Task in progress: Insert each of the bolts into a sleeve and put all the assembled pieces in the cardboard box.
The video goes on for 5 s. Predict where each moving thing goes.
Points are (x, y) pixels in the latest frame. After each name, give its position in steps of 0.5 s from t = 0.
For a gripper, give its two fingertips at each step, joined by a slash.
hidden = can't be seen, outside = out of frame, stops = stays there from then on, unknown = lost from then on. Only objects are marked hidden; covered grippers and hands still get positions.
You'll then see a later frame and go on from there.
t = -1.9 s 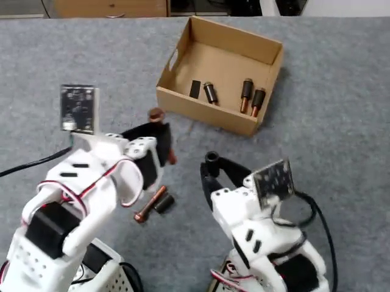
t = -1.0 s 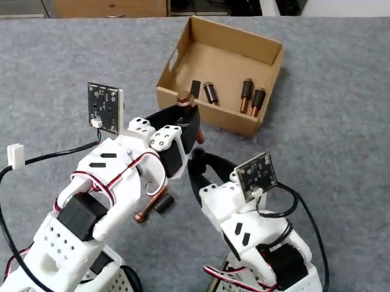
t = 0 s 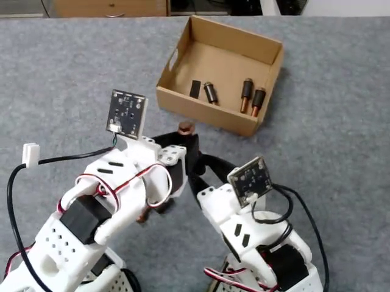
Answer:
copper bolt: (192, 147) (195, 167) (199, 172) (207, 171) (238, 143) (270, 115) hidden hidden hidden (246, 99) hidden
black sleeve: (199, 164) (200, 171) hidden hidden hidden (277, 106) hidden hidden hidden (246, 95) hidden
cardboard box: (221, 77) (221, 77) (221, 77) (221, 77) (221, 77) (221, 77) (221, 77) (221, 77) (224, 77) (230, 79) (231, 79)
left gripper: (186, 134)/(197, 135) (188, 151)/(201, 155) (192, 157)/(208, 166) (187, 152)/(208, 173) (147, 159)/(166, 171) (106, 166)/(124, 169) (98, 176)/(116, 179) (99, 187)/(115, 191) (99, 192)/(115, 196) stops
right gripper: (190, 167)/(204, 158) (192, 174)/(205, 164) (192, 174)/(206, 163) (200, 167)/(215, 157) (230, 137)/(246, 131) (260, 106)/(278, 105) (257, 97)/(273, 97) (244, 94)/(259, 93) (239, 85)/(255, 84) (239, 71)/(258, 70) (223, 39)/(249, 42)

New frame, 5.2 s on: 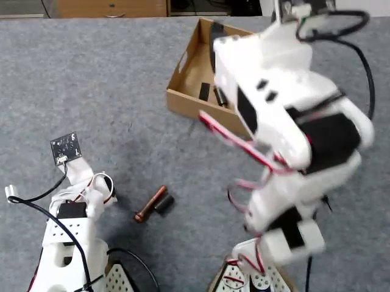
left gripper: (99, 192)/(115, 196) (90, 200)/(106, 203) (66, 214)/(82, 212) outside outside outside outside outside outside outside outside
right gripper: (214, 24)/(245, 29) (210, 102)/(227, 82) (192, 169)/(188, 147) (177, 191)/(168, 174) (169, 206)/(155, 191) (169, 209)/(155, 194) (168, 210)/(157, 196) (168, 209)/(158, 198) (165, 203)/(156, 192) (158, 186)/(150, 175) (152, 169)/(143, 158)

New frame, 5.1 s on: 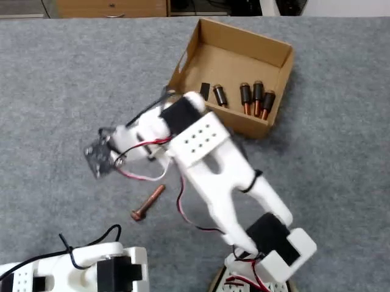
copper bolt: (148, 203) (148, 203) (148, 203) (148, 203) (148, 203) (148, 203) (148, 203) (148, 203) (149, 204) (151, 201) (148, 186)
black sleeve: hidden hidden hidden (284, 165) (286, 160) (289, 147) (288, 125) (287, 122) stops
left gripper: outside (7, 224)/(26, 219) (37, 193)/(56, 195) (76, 177)/(96, 182) (112, 181)/(133, 188) (140, 186)/(159, 193) (139, 189)/(157, 197) (143, 200)/(159, 212) (144, 203)/(157, 214) (147, 200)/(154, 207) (142, 181)/(148, 189)
right gripper: (151, 166)/(141, 155) (204, 117)/(202, 102) (264, 123)/(278, 115) (273, 157)/(292, 154) (275, 159)/(294, 156) (277, 146)/(297, 143) (277, 123)/(296, 121) (276, 121)/(295, 119) stops

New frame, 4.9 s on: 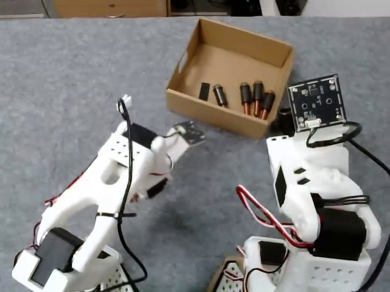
copper bolt: (148, 186) hidden hidden hidden hidden (146, 175) stops
black sleeve: (286, 122) (281, 128) (280, 130) (279, 132) (278, 133) (277, 134) (277, 133) (277, 129) (277, 119) (278, 103) (282, 94)
left gripper: (144, 184)/(151, 192) (137, 171)/(138, 180) (135, 172)/(135, 180) (137, 171)/(136, 182) (138, 171)/(137, 188) (152, 157)/(165, 170) (143, 150)/(160, 144) (133, 168)/(146, 153) (137, 180)/(148, 165) (141, 182)/(150, 168) (141, 179)/(147, 169)
right gripper: (275, 121)/(294, 119) (272, 127)/(289, 124) (271, 130)/(288, 126) (270, 132)/(287, 128) (269, 132)/(286, 128) (268, 134)/(285, 130) (268, 133)/(285, 129) (267, 130)/(285, 126) (268, 119)/(285, 115) (269, 103)/(286, 99) (272, 95)/(289, 91)

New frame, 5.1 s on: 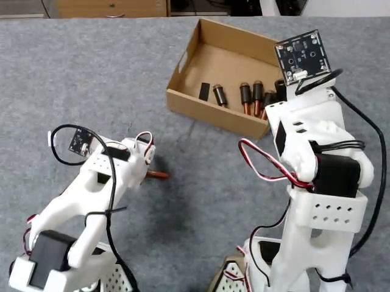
copper bolt: (147, 173) (147, 182) (147, 189) (148, 189) (147, 188) (141, 192) (133, 161) (143, 109) (170, 104) (188, 122) (194, 110)
black sleeve: (282, 92) (281, 96) (281, 98) (281, 97) (281, 97) (281, 97) (292, 101) (300, 111) (271, 130) (227, 150) (214, 159)
left gripper: (141, 178)/(147, 170) (139, 182)/(146, 172) (139, 189)/(147, 177) (142, 195)/(150, 182) (142, 194)/(150, 184) (138, 197)/(145, 190) (131, 168)/(140, 159) (141, 120)/(152, 116) (167, 115)/(179, 118) (185, 123)/(197, 126) (190, 110)/(202, 112)
right gripper: (272, 94)/(290, 89) (271, 97)/(289, 92) (271, 98)/(288, 94) (271, 97)/(289, 93) (271, 97)/(289, 93) (271, 97)/(289, 93) (282, 102)/(300, 98) (289, 113)/(307, 109) (260, 131)/(278, 126) (217, 151)/(234, 147) (204, 160)/(220, 157)

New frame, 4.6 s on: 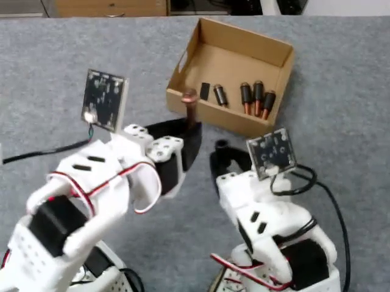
copper bolt: (191, 120) (194, 107) (190, 113) (192, 124) (194, 128) (187, 135) (187, 138) (190, 141) (191, 148) (194, 163) (207, 176)
black sleeve: (223, 153) (211, 160) (210, 163) (206, 165) (205, 170) (204, 172) (201, 175) (199, 178) (199, 178) (200, 179) (208, 176)
left gripper: (188, 121)/(200, 123) (190, 107)/(202, 109) (185, 113)/(197, 114) (187, 124)/(199, 125) (189, 128)/(201, 130) (183, 134)/(194, 136) (182, 138)/(194, 140) (185, 141)/(197, 142) (186, 147)/(198, 149) (186, 160)/(201, 165) (186, 166)/(210, 181)
right gripper: (213, 154)/(230, 151) (201, 162)/(218, 158) (200, 164)/(216, 160) (196, 167)/(212, 162) (195, 172)/(211, 166) (194, 174)/(211, 167) (191, 178)/(208, 170) (189, 181)/(206, 173) (189, 182)/(206, 173) (191, 183)/(207, 173) (200, 176)/(216, 167)

